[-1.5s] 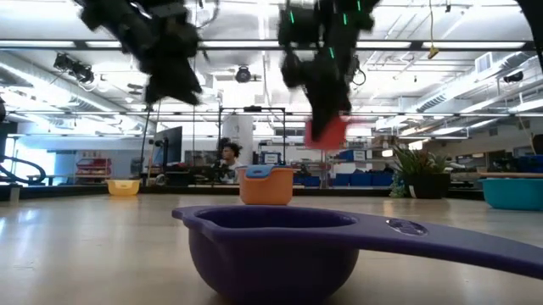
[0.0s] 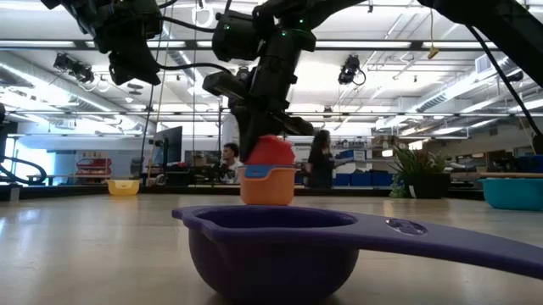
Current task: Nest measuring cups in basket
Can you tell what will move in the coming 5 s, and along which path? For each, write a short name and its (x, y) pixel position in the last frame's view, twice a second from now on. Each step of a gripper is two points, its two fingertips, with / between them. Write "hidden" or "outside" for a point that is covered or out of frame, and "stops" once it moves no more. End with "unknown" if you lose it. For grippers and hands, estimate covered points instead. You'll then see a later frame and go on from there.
orange measuring cup: (266, 186) (252, 186) (238, 186) (230, 186) stops
blue measuring cup: (265, 180) (251, 180) (237, 180) (229, 180) stops
red measuring cup: (269, 152) (254, 161) (240, 170) (231, 175) stops
robot's left gripper: (159, 84)/(159, 73) (156, 86)/(155, 75) (155, 87)/(154, 76) (144, 105)/(147, 94) (146, 145)/(152, 140) (176, 177)/(180, 171) (197, 197)/(200, 193) (213, 190)/(213, 187) (215, 188)/(214, 185) (205, 171)/(203, 167) (199, 157)/(197, 151)
robot's right gripper: (243, 162)/(247, 164) (225, 142)/(237, 151) (237, 92)/(248, 102) (293, 88)/(295, 89) (315, 140)/(315, 140) (285, 171)/(285, 171) (276, 186)/(276, 186) (258, 182)/(258, 182) (261, 182)/(261, 182) (293, 152)/(293, 152) (296, 86)/(296, 86)

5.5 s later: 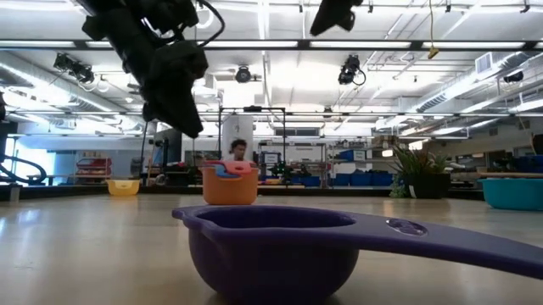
orange measuring cup: (230, 186) (230, 186) (230, 186) (230, 186) (230, 186) (230, 186) (230, 186) (230, 186) (230, 186) (234, 186) (263, 186)
blue measuring cup: (229, 180) (229, 180) (229, 180) (229, 180) (229, 180) (229, 180) (229, 180) (229, 180) (229, 180) (233, 180) (263, 180)
red measuring cup: (231, 175) (231, 175) (231, 175) (231, 175) (231, 175) (231, 175) (231, 175) (231, 175) (231, 175) (235, 176) (264, 177)
teal measuring cup: (515, 193) (515, 193) (515, 193) (515, 193) (515, 193) (515, 193) (515, 193) (463, 160) (402, 110) (380, 97) (382, 97)
robot's left gripper: (197, 138)/(202, 132) (194, 129)/(202, 120) (195, 127)/(202, 117) (195, 126)/(201, 116) (194, 126)/(200, 115) (194, 126)/(200, 115) (193, 124)/(199, 113) (172, 136)/(176, 128) (167, 163)/(170, 158) (201, 190)/(204, 188) (240, 185)/(243, 183)
robot's right gripper: (312, 33)/(312, 33) outside (424, 6)/(424, 6) (461, 47)/(461, 47) (489, 116)/(491, 118) (518, 175)/(521, 174) (518, 213)/(520, 210) (458, 177)/(459, 177) (370, 108)/(371, 108) (363, 102)/(363, 103) (364, 102)/(364, 103)

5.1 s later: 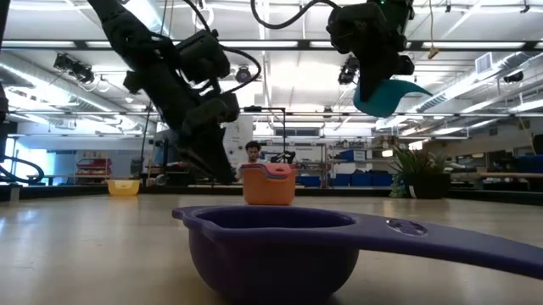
teal measuring cup: (382, 97) (341, 87) (284, 90) (274, 126) (276, 155) (276, 171) stops
robot's left gripper: (232, 185)/(235, 182) (193, 130)/(194, 125) (143, 101)/(144, 95) (106, 81)/(105, 74) (94, 82)/(93, 74) (92, 83)/(91, 76) (91, 88)/(91, 81) (100, 83)/(101, 76) (110, 106)/(118, 102) (135, 129)/(146, 126) (130, 162)/(140, 160)
robot's right gripper: (364, 102)/(364, 102) (319, 90)/(320, 90) (263, 92)/(264, 93) (251, 133)/(252, 134) (256, 157)/(258, 157) (254, 154)/(264, 157) (234, 84)/(240, 89) outside outside outside outside

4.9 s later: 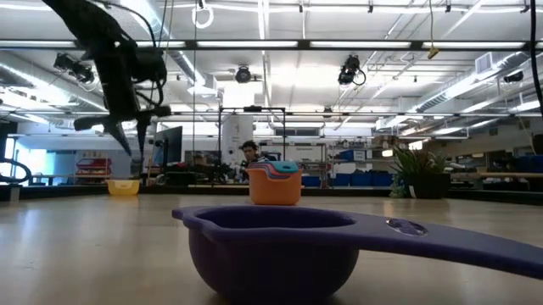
yellow measuring cup: (123, 187) (123, 187) (123, 187) (123, 187) (132, 187) (143, 187) (149, 187) (152, 188) (155, 188) (151, 188) (156, 173)
robot's left gripper: (132, 155)/(143, 153) (130, 176)/(141, 175) (127, 179)/(138, 179) (131, 183)/(138, 183) (132, 186)/(133, 186) (146, 187)/(146, 187) (178, 143)/(178, 143) (176, 139)/(183, 137) (163, 174)/(172, 173) (160, 191)/(168, 191) (171, 188)/(171, 188)

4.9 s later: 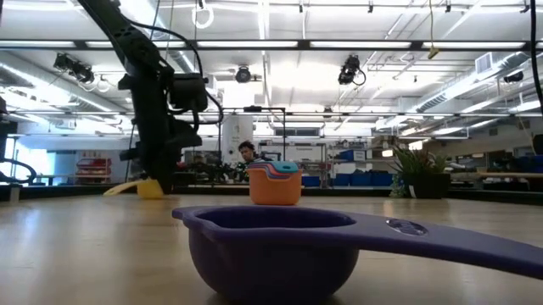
yellow measuring cup: (148, 188) (192, 114) (236, 80) (281, 123) (281, 138) (281, 153) (281, 169) stops
robot's left gripper: (167, 196)/(168, 196) (210, 120)/(211, 120) (259, 86)/(259, 86) (303, 125)/(304, 125) (295, 149)/(296, 148) (290, 165)/(299, 163) (298, 132)/(309, 128) (273, 53)/(280, 46) outside outside outside

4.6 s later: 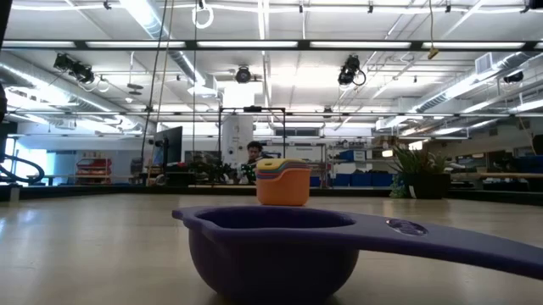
green measuring cup: hidden hidden hidden hidden hidden hidden hidden (415, 59) (303, 113) (281, 148) (287, 155)
robot's right gripper: outside outside outside outside outside outside outside (367, 101)/(367, 102) (289, 125)/(291, 127) (291, 165)/(292, 166) (285, 156)/(294, 166)

